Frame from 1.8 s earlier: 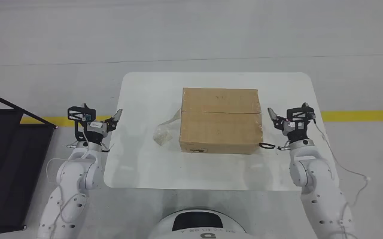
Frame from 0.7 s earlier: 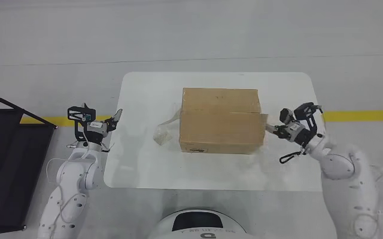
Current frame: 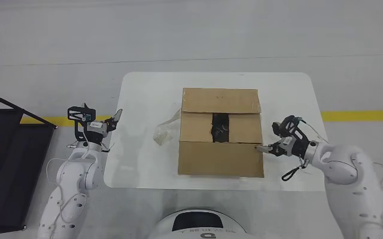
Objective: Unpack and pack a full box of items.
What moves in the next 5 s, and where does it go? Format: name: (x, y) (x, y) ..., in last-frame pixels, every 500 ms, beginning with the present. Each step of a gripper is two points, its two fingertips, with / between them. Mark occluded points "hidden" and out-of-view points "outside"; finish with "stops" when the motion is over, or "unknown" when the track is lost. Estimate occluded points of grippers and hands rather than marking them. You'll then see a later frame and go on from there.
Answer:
robot's right gripper: (255, 149)/(273, 125) (251, 144)/(273, 122) (257, 145)/(273, 121) (253, 124)/(275, 108) (248, 115)/(276, 103) (249, 92)/(276, 88) (247, 76)/(270, 79) (256, 103)/(277, 92) (240, 111)/(247, 96) (222, 101)/(230, 96) (200, 109)/(213, 112)

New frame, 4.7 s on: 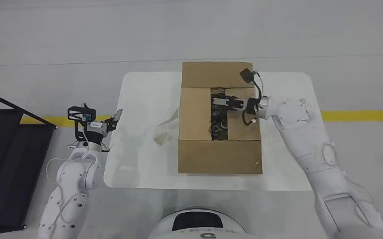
robot's left gripper: (84, 106)/(123, 111) (84, 106)/(123, 111) (84, 106)/(123, 111) (84, 106)/(123, 111) (84, 106)/(123, 111) (84, 106)/(123, 111) (84, 106)/(123, 111) (124, 93)/(159, 112) (187, 99)/(205, 128) (204, 97)/(225, 124) (212, 86)/(239, 112)
robot's right gripper: (213, 101)/(224, 102) (197, 103)/(206, 108) (181, 100)/(187, 103) (155, 111)/(176, 110) (157, 102)/(172, 100) (245, 104)/(240, 96) (263, 97)/(262, 102) (253, 99)/(256, 104) (253, 99)/(256, 104) (253, 99)/(256, 104) (265, 95)/(262, 100)

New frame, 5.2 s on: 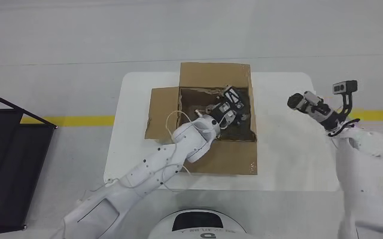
robot's left gripper: (226, 86)/(251, 115) (247, 91)/(267, 123) (221, 63)/(253, 93) (130, 73)/(170, 92) (108, 87)/(145, 98) stops
robot's right gripper: (306, 93)/(289, 98) (352, 114)/(323, 110) (330, 99)/(311, 95) (267, 79)/(276, 86) (241, 88)/(258, 95) (214, 100)/(240, 97) (202, 113)/(229, 107) (202, 113)/(229, 107) (198, 111)/(228, 110) (195, 109)/(225, 112) (197, 109)/(224, 112)

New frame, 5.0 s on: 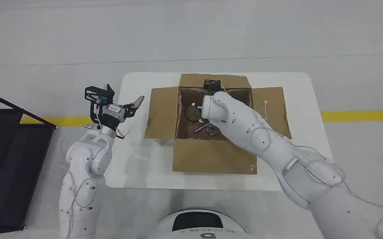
perforated metal cylinder: hidden hidden (209, 108) (215, 102) (278, 99) (315, 135) (304, 141) hidden hidden (298, 139) (298, 139)
robot's right gripper: (197, 109)/(224, 112) (204, 109)/(216, 111) (203, 106)/(216, 107) (207, 100)/(221, 102) (274, 93)/(284, 102) (316, 129)/(323, 141) (305, 131)/(316, 142) (303, 133)/(313, 144) (296, 132)/(308, 143) (300, 115)/(325, 142) (305, 107)/(327, 134)

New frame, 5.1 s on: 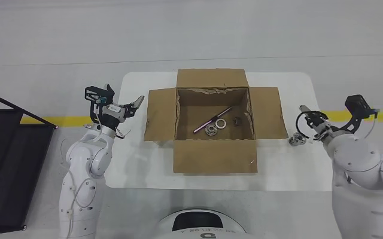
silver metal ring: (220, 124) (220, 124) (220, 124) (220, 124) (220, 124) (220, 124) (219, 118) (233, 112) (271, 119) (309, 127) (320, 134)
robot's right gripper: (300, 105)/(323, 131) (210, 87)/(246, 93) (199, 108)/(233, 106) (211, 120)/(226, 118) (217, 120)/(225, 120) (217, 124)/(227, 123) (218, 116)/(219, 116) (237, 102)/(237, 102) (274, 107)/(274, 108) (308, 116)/(309, 117) (322, 149)/(322, 149)

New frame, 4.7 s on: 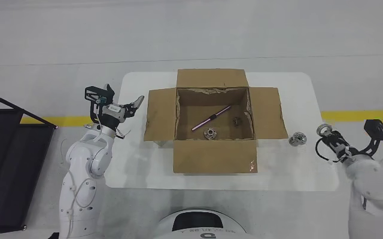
silver metal ring: (324, 130) (317, 138) (309, 146) (304, 150) (303, 150) hidden hidden (303, 150) stops
robot's right gripper: (326, 130)/(326, 131) (315, 153)/(316, 154) (308, 151)/(309, 152) (304, 138)/(334, 151) (299, 141)/(317, 143) (286, 140)/(300, 133) (195, 144)/(224, 127) (193, 132)/(225, 120) (195, 125)/(229, 117) (205, 121)/(238, 115) (218, 124)/(241, 119)

